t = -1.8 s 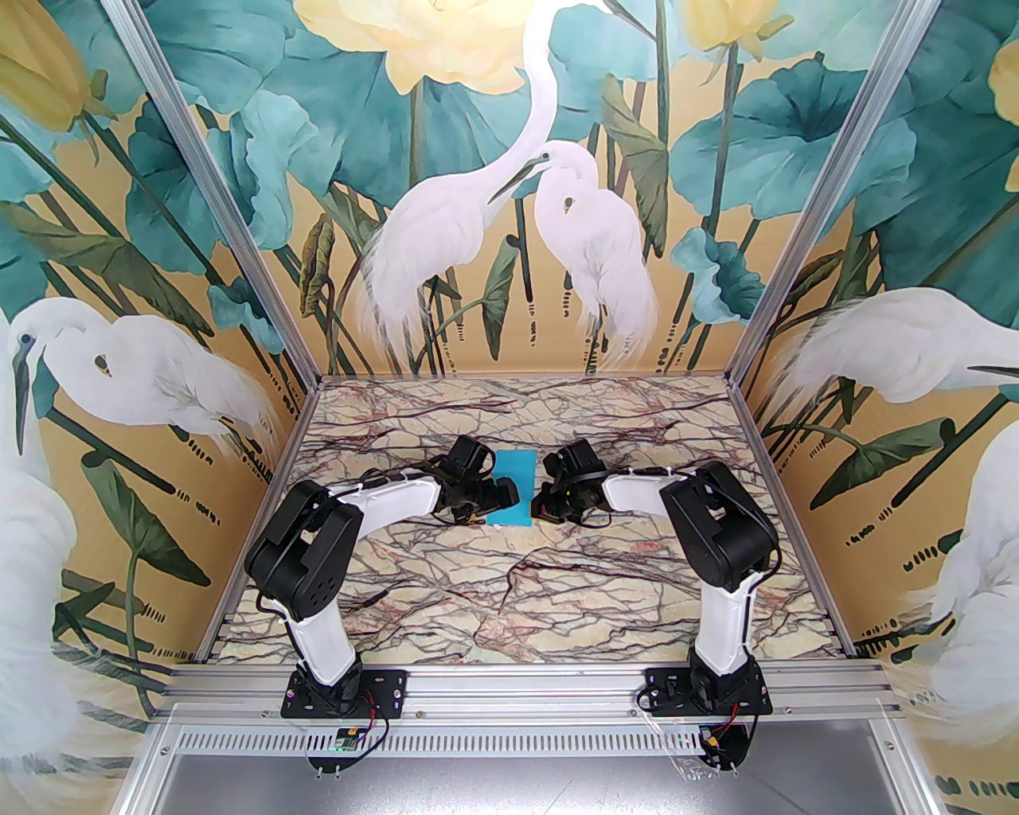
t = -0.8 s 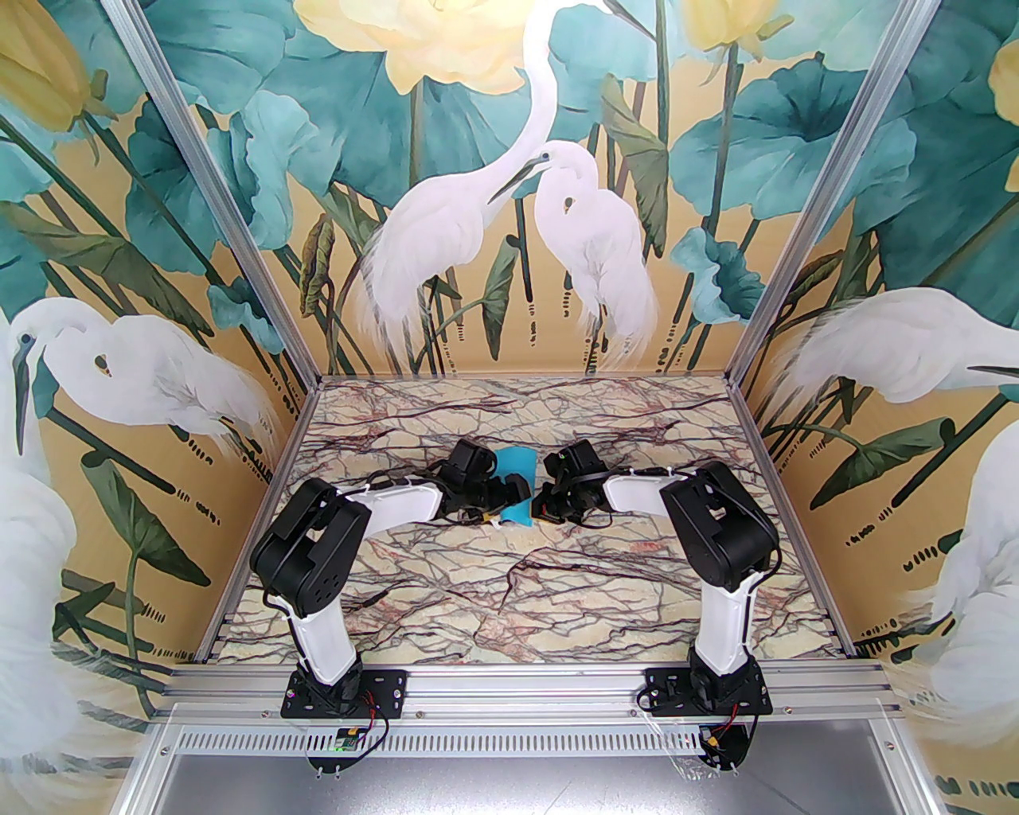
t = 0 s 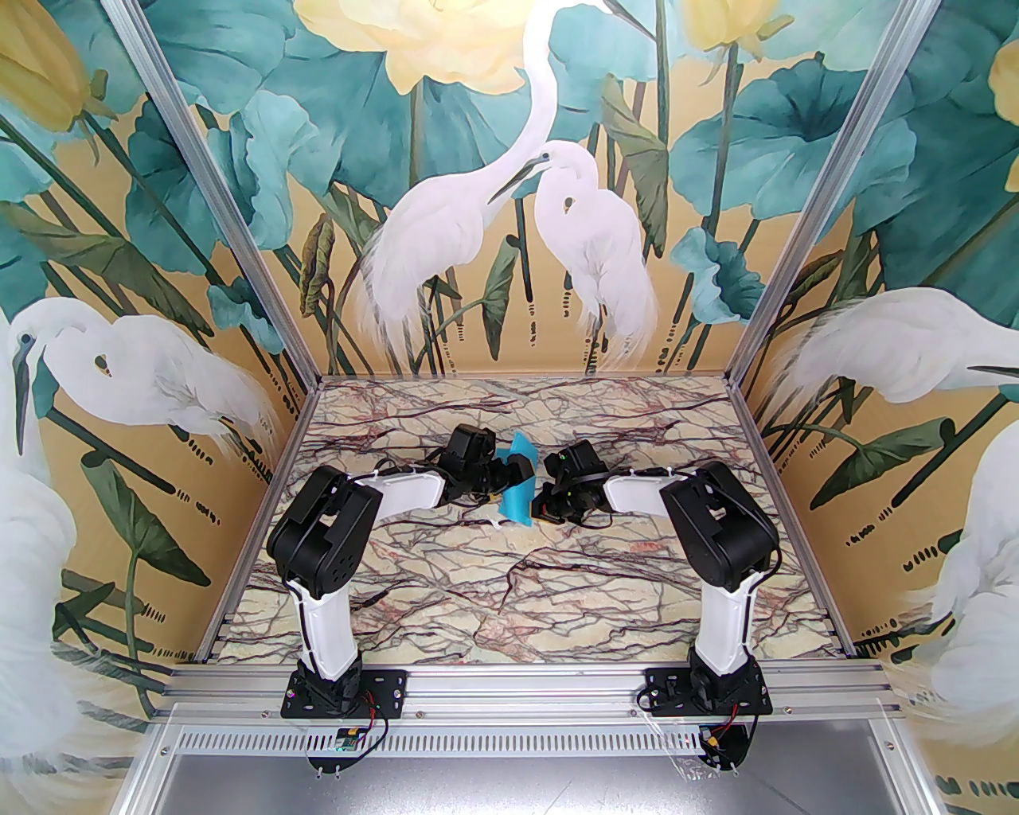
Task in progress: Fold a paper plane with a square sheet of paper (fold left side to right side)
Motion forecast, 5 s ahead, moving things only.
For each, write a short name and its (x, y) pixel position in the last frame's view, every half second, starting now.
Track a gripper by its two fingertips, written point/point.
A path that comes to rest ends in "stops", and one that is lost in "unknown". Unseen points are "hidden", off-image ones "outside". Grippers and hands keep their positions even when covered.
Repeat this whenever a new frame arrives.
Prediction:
right gripper: (532, 516)/(532, 511) (532, 516)/(532, 511) (532, 516)/(532, 511) (532, 516)/(532, 511) (532, 516)/(532, 511) (534, 515)/(534, 510) (537, 515)/(537, 510) (539, 510)/(539, 506) (537, 492)/(537, 487) stops

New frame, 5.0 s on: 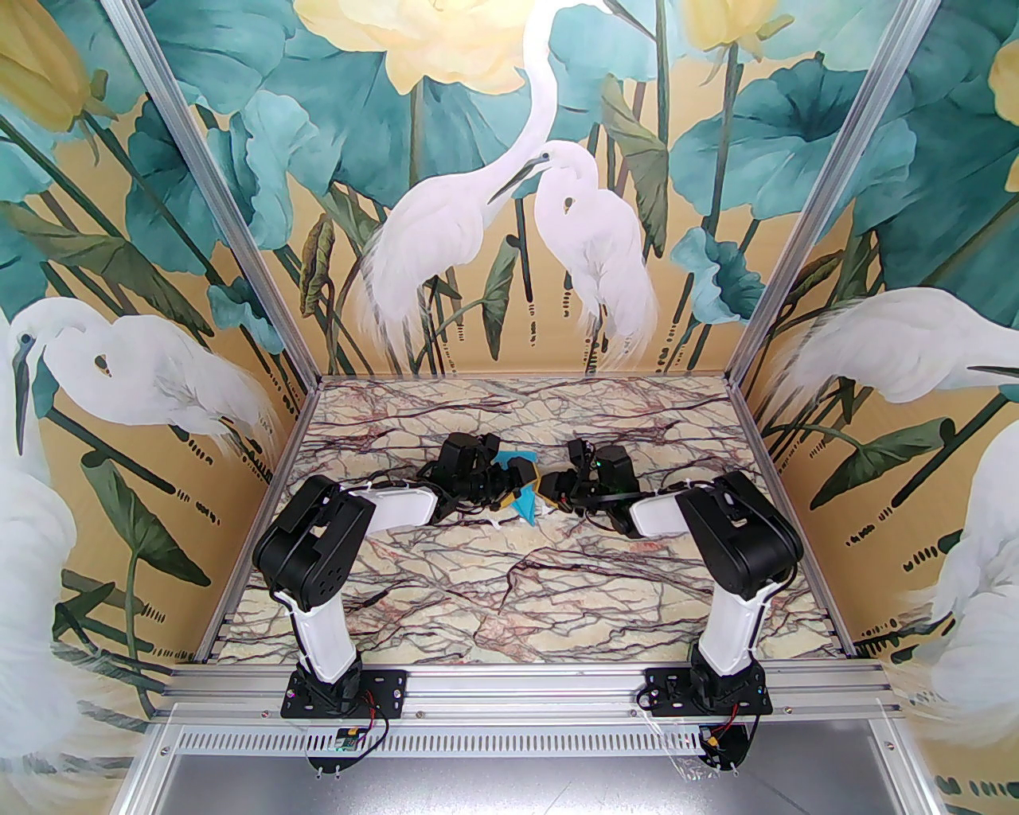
left gripper: (525, 485)/(529, 482) (525, 485)/(529, 482) (524, 489)/(527, 485) (523, 502)/(526, 499) (523, 500)/(526, 497) (519, 478)/(522, 474) (515, 455)/(518, 452) stops

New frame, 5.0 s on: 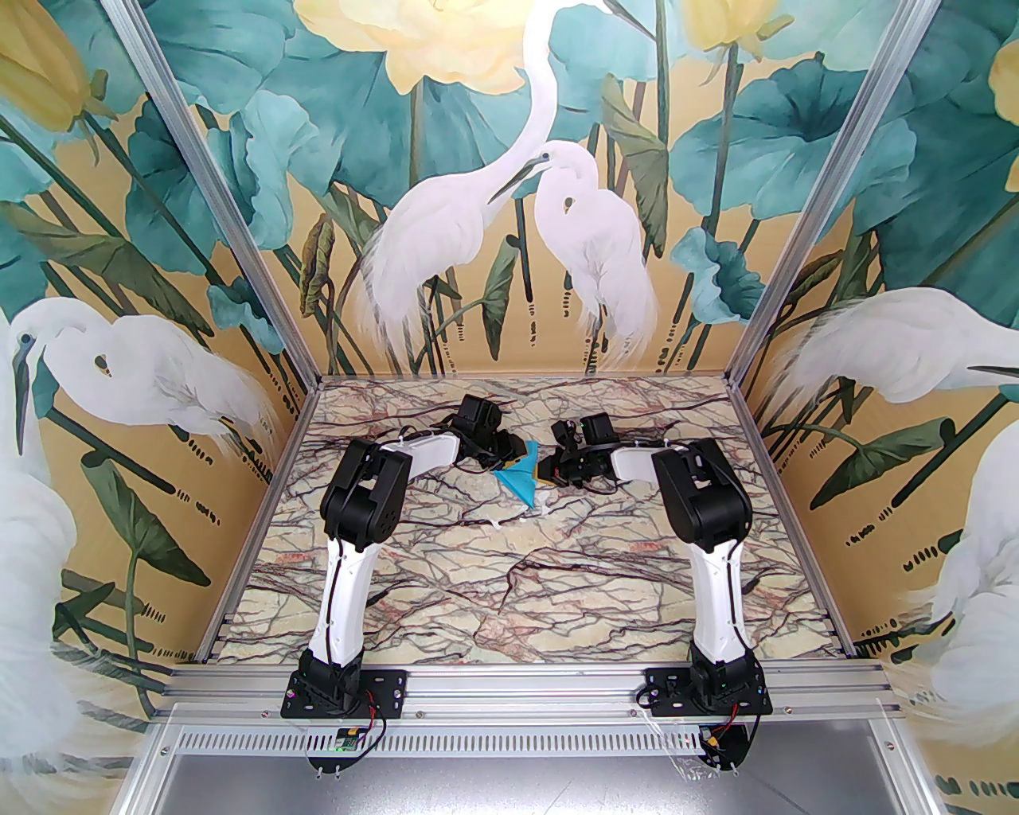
left gripper: (514, 462)/(517, 458) (514, 462)/(517, 458) (517, 471)/(520, 468) (518, 478)/(521, 475) (516, 479)/(519, 476) (519, 480)/(522, 476) (522, 481)/(525, 478) (522, 481)/(525, 478) (520, 479)/(523, 476) (524, 482)/(528, 479) (527, 489)/(530, 486)

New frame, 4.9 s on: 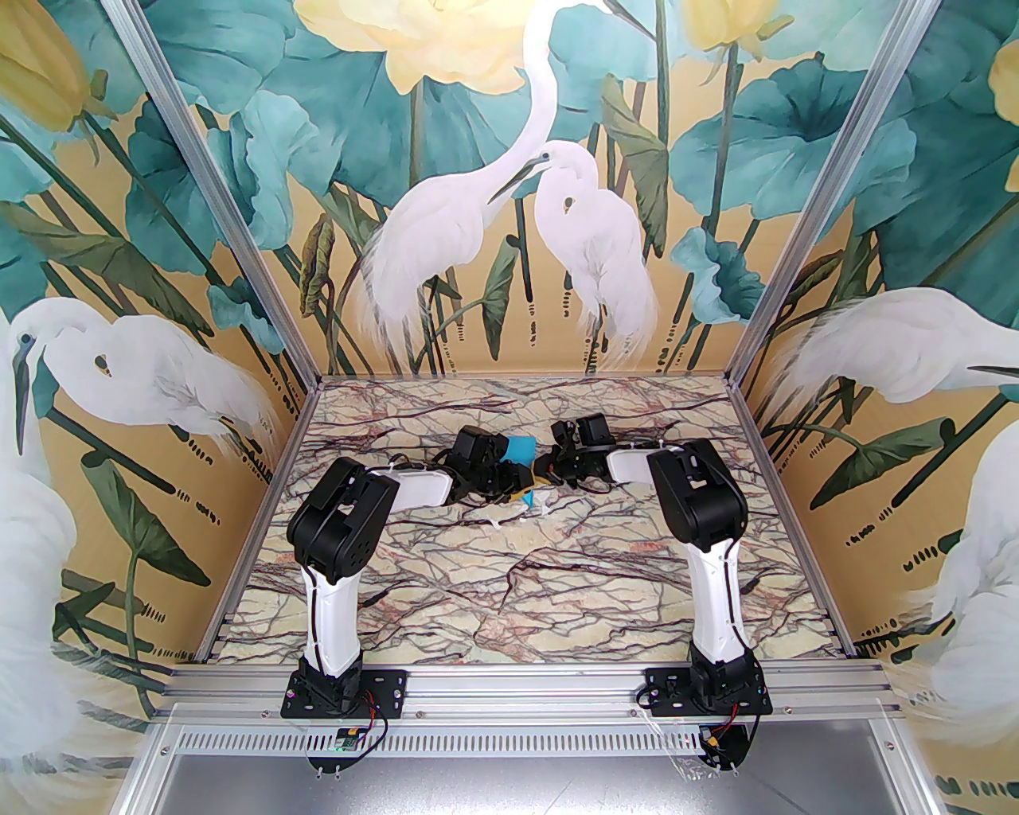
left gripper: (527, 489)/(530, 485) (527, 492)/(530, 488) (527, 494)/(530, 491) (527, 495)/(530, 492) (527, 496)/(530, 493) (528, 497)/(531, 493) (528, 497)/(531, 493) (527, 490)/(530, 487) (522, 476)/(525, 473) (518, 469)/(521, 466) (515, 467)/(518, 464)

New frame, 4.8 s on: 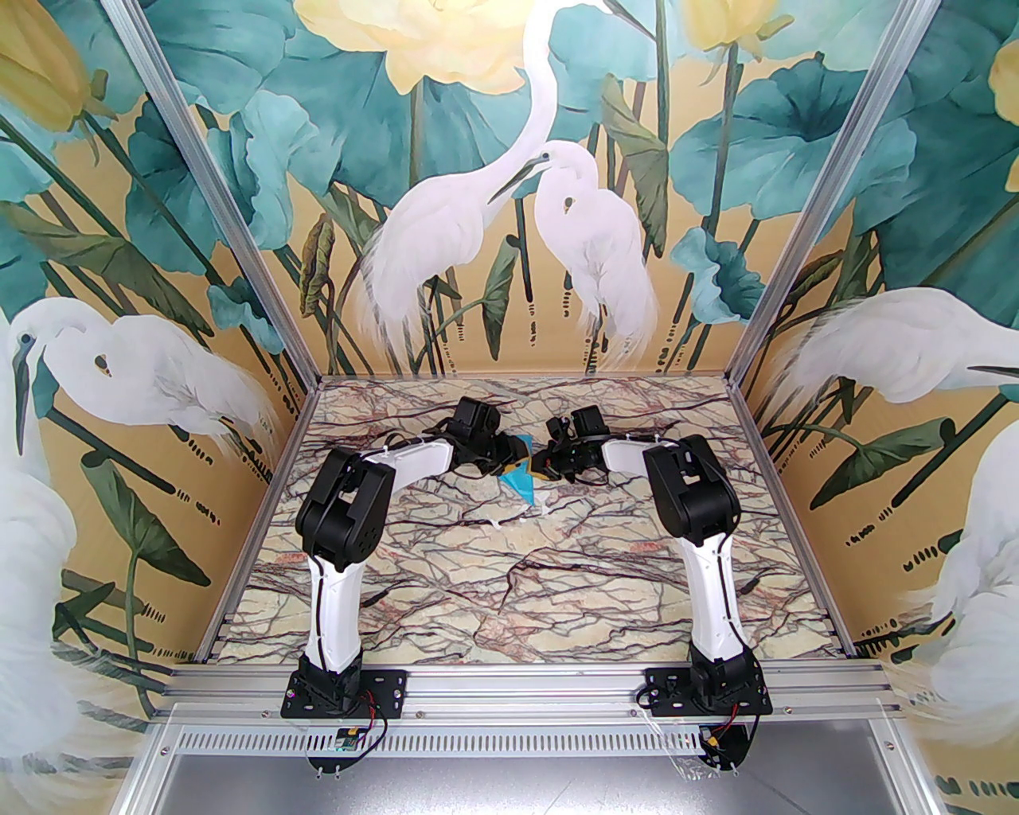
right gripper: (530, 473)/(530, 468) (530, 473)/(530, 468) (530, 473)/(530, 468) (530, 473)/(530, 468) (527, 477)/(527, 472) (523, 482)/(523, 478) (518, 488)/(518, 483) (521, 495)/(521, 490) (525, 503)/(525, 498) (528, 505)/(528, 501) (525, 493)/(525, 489)

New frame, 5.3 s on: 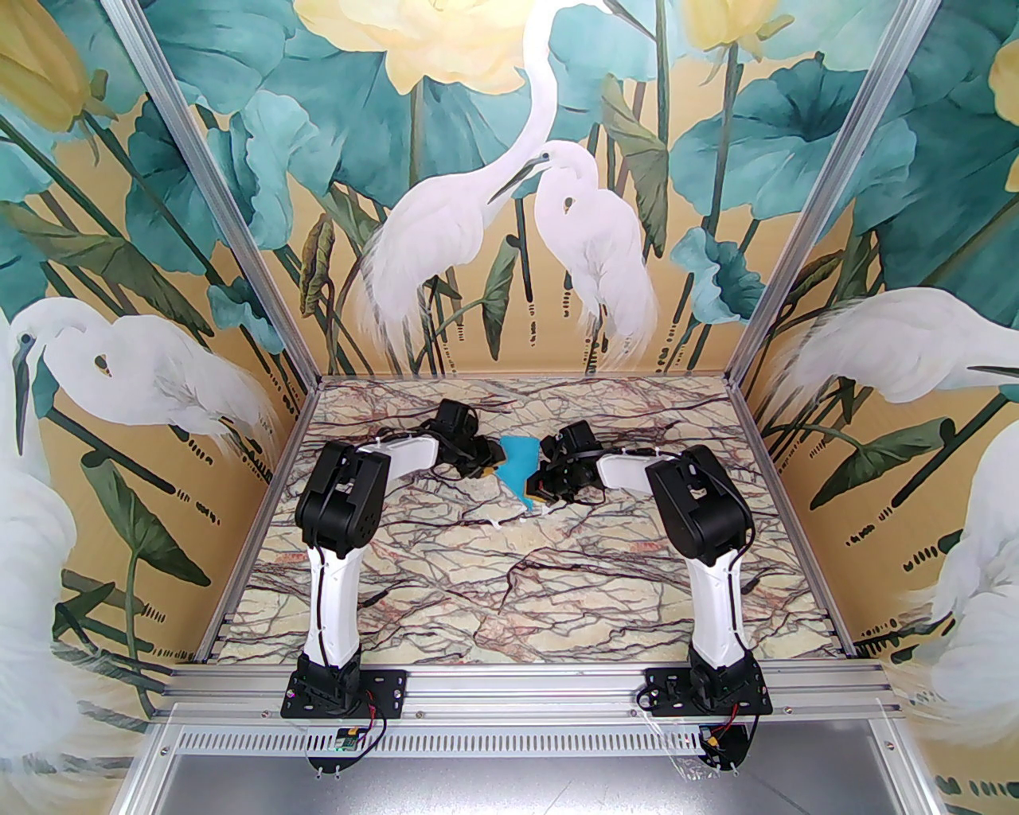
left gripper: (495, 466)/(498, 463) (492, 465)/(495, 462) (506, 481)/(509, 478) (511, 487)/(514, 483) (506, 482)/(509, 479) (495, 475)/(498, 472) (494, 473)/(497, 469) (496, 472)/(499, 469) (497, 472)/(501, 468) (498, 475)/(501, 472) (497, 486)/(500, 483)

